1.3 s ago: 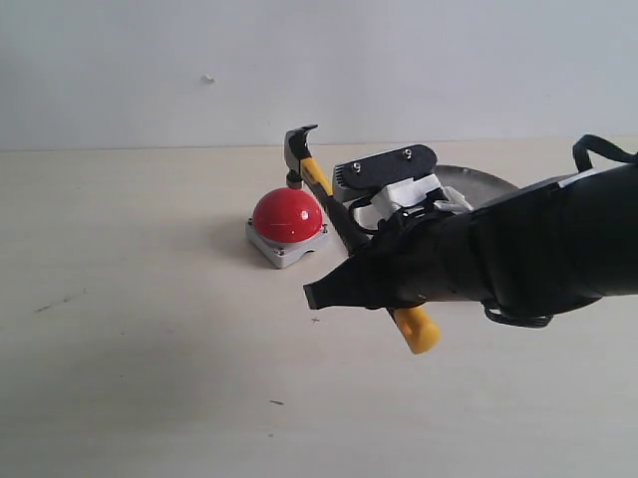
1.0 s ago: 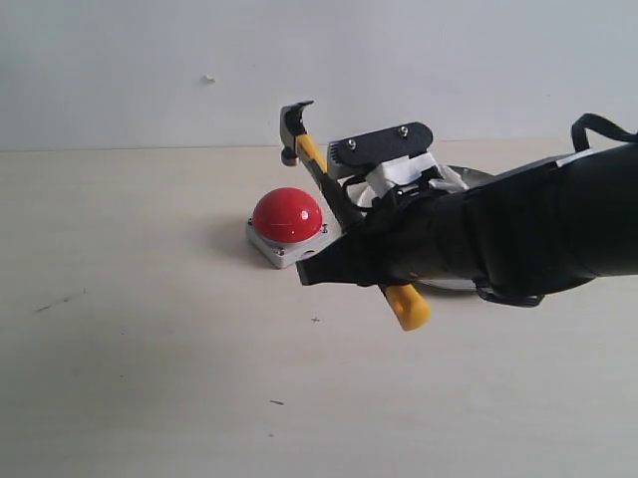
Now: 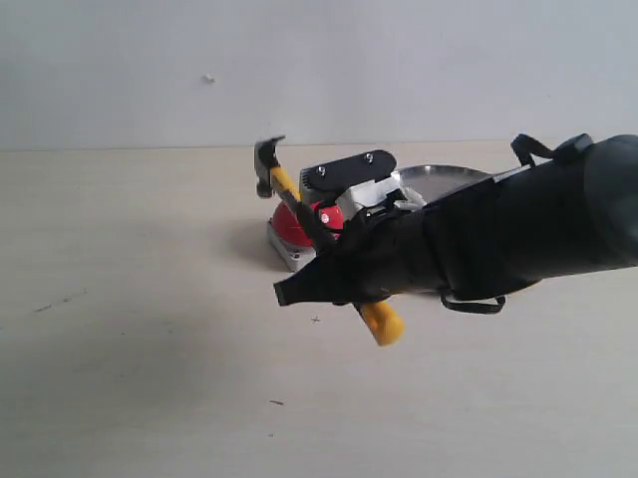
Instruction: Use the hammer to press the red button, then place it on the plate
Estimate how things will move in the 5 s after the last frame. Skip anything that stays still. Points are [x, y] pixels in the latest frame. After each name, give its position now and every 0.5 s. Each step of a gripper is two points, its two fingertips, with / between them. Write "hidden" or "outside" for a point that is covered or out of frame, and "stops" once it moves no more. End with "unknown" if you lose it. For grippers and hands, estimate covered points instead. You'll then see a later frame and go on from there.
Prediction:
black and yellow hammer: [326, 244] [405, 205] [468, 179] [447, 184] [441, 196] [438, 198] [437, 199] [436, 204] [434, 211] stops
robot's right gripper: [316, 273]/[338, 265] [442, 151]/[468, 150] [438, 214]/[457, 221] [421, 210]/[437, 217] [428, 219]/[445, 226] [424, 200]/[440, 206] [417, 222]/[433, 228] [416, 219]/[437, 227] [415, 225]/[446, 236] [418, 195]/[451, 206] [526, 277]/[527, 277]

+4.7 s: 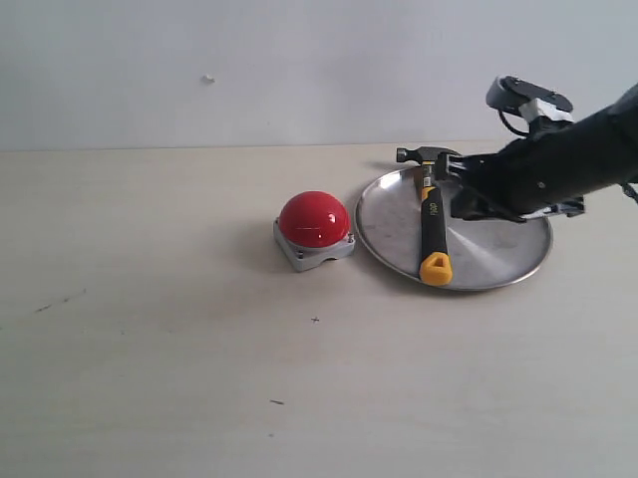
robot's right gripper: [452, 209]/[463, 212] [559, 304]/[560, 303] [605, 246]/[605, 246] outside outside outside outside stops

